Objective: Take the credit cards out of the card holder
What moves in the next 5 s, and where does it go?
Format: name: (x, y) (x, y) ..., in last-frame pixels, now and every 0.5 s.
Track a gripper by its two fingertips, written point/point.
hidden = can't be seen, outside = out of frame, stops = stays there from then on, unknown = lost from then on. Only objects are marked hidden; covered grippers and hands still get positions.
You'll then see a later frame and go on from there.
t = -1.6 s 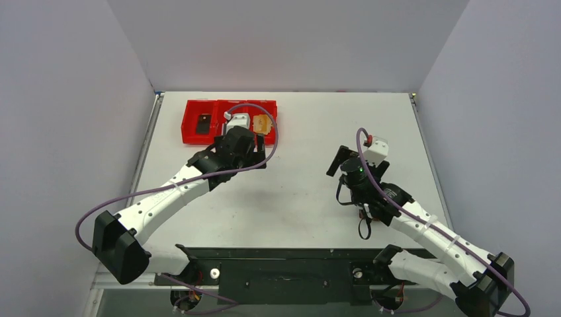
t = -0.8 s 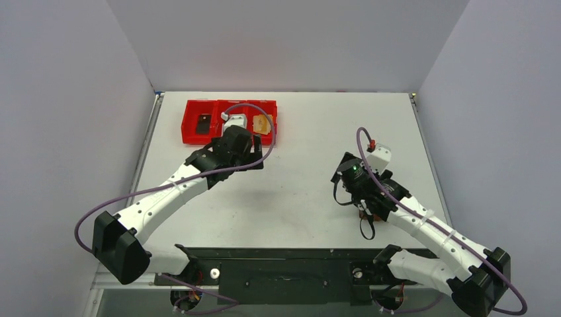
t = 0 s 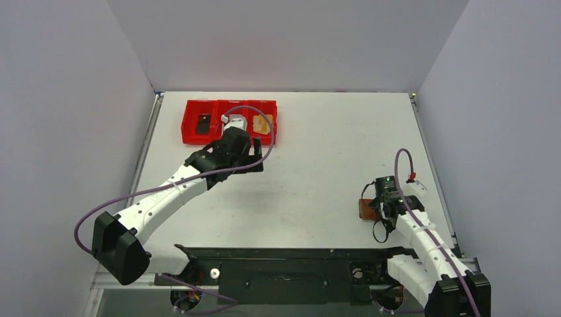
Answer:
brown leather card holder: (371, 209) (364, 206) (358, 203) (338, 201) (317, 204) (302, 205) (316, 202) (316, 202) (293, 201) (289, 201) (287, 201)
silver card with black stripe: hidden hidden hidden hidden hidden hidden hidden (310, 201) (286, 202) (281, 203) (281, 203)
robot's left gripper: (233, 164)/(260, 163) (234, 165)/(261, 163) (235, 166)/(261, 164) (242, 175)/(267, 172) (249, 185)/(269, 183) (252, 188)/(269, 185) (257, 192)/(272, 190) (264, 197)/(279, 196) (264, 196)/(279, 194) (271, 196)/(275, 195) (280, 195)/(283, 195)
robot's right gripper: (378, 208)/(390, 220) (374, 208)/(385, 218) (370, 206)/(373, 208) (336, 198)/(338, 199) (309, 188)/(311, 187) (306, 191)/(309, 190) (333, 187)/(336, 187) (347, 201)/(350, 201) (315, 188)/(317, 189) (312, 190)/(316, 191) (307, 184)/(321, 186)

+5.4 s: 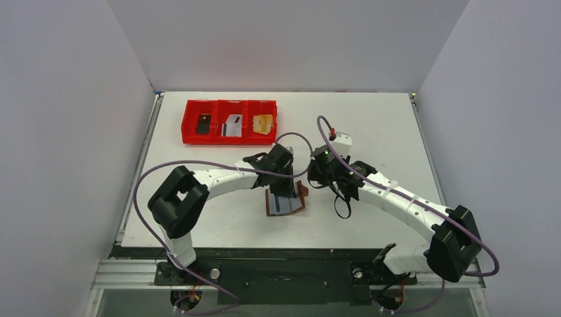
robot's left gripper: (292, 196)/(295, 196) (296, 199)/(300, 198) (296, 197)/(301, 197) (290, 187)/(297, 186) (275, 185)/(282, 183) (270, 189)/(277, 187) (263, 192)/(269, 190) (266, 194)/(272, 193) (274, 196)/(281, 195) (273, 197)/(277, 197) (275, 198)/(276, 198)
robot's right gripper: (313, 173)/(328, 176) (317, 179)/(331, 183) (321, 178)/(333, 183) (305, 182)/(312, 184) (289, 190)/(293, 191) (279, 189)/(283, 189) (281, 201)/(284, 200) (293, 196)/(297, 197) (290, 199)/(294, 200) stops

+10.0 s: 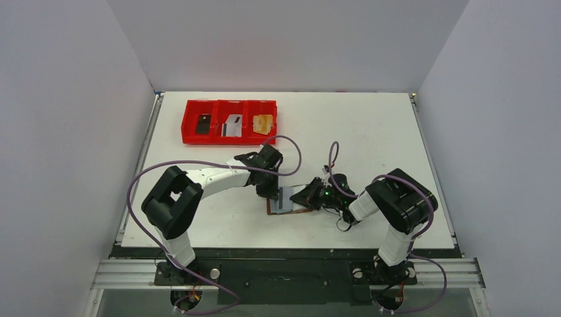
silver card with black stripe: (285, 199) (287, 198) (287, 198) (287, 198) (287, 198) (286, 198) (287, 198) (291, 199) (296, 198) (297, 198) (290, 201)
robot's right gripper: (290, 198)/(291, 198) (293, 197)/(294, 197) (294, 197)/(294, 198) (295, 196)/(296, 198) (294, 196)/(295, 197) (292, 197)/(293, 199) (294, 197)/(295, 198) (298, 198)/(298, 199) (304, 197)/(304, 198) (304, 198)/(305, 198) (296, 200)/(297, 201)

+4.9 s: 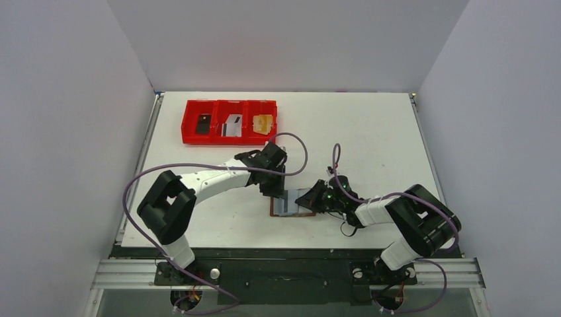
silver card with black stripe: (290, 201) (290, 201) (292, 201) (292, 201) (293, 201) (297, 201) (302, 200) (305, 198) (307, 193) (308, 189) (301, 176)
robot's left gripper: (279, 196)/(284, 196) (282, 202)/(283, 202) (284, 201)/(285, 201) (284, 201)/(285, 201) (285, 201)/(286, 201) (285, 201)/(286, 201) (285, 200)/(286, 200) (286, 199)/(287, 199) (285, 197)/(286, 197) (277, 190)/(285, 190) (275, 175)/(283, 171)
robot's right gripper: (296, 200)/(297, 201) (296, 200)/(297, 201) (297, 200)/(298, 201) (299, 198)/(300, 200) (300, 199)/(301, 200) (304, 200)/(305, 200) (309, 200)/(310, 201) (313, 197)/(314, 198) (315, 194)/(316, 194) (313, 187)/(314, 187) (308, 174)/(308, 174)

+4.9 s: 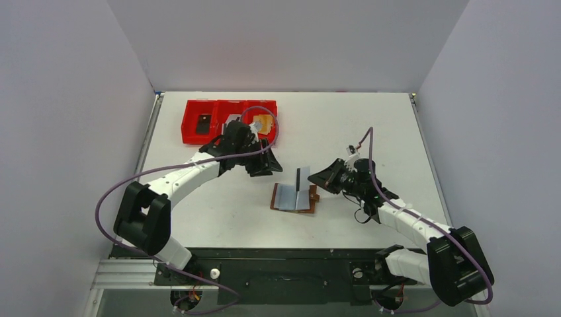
silver card with black stripe: (302, 179) (294, 166) (286, 167) (285, 169) (267, 152) (241, 131) (234, 126) stops
robot's left gripper: (273, 173)/(282, 169) (280, 171)/(286, 166) (284, 167)/(286, 164) (284, 167)/(284, 167) (267, 155)/(268, 154) (235, 128)/(236, 127) (227, 117)/(228, 116) (231, 117)/(233, 116) (227, 117)/(234, 113) (233, 119)/(242, 116) (235, 155)/(244, 152)
robot's right gripper: (309, 177)/(310, 178) (299, 164)/(300, 165) (293, 165)/(293, 166) (290, 162)/(300, 172) (304, 158)/(321, 167) (311, 168)/(331, 177) (316, 169)/(337, 177) (317, 167)/(338, 176) (314, 168)/(335, 176) (303, 173)/(325, 178) (283, 187)/(303, 188)

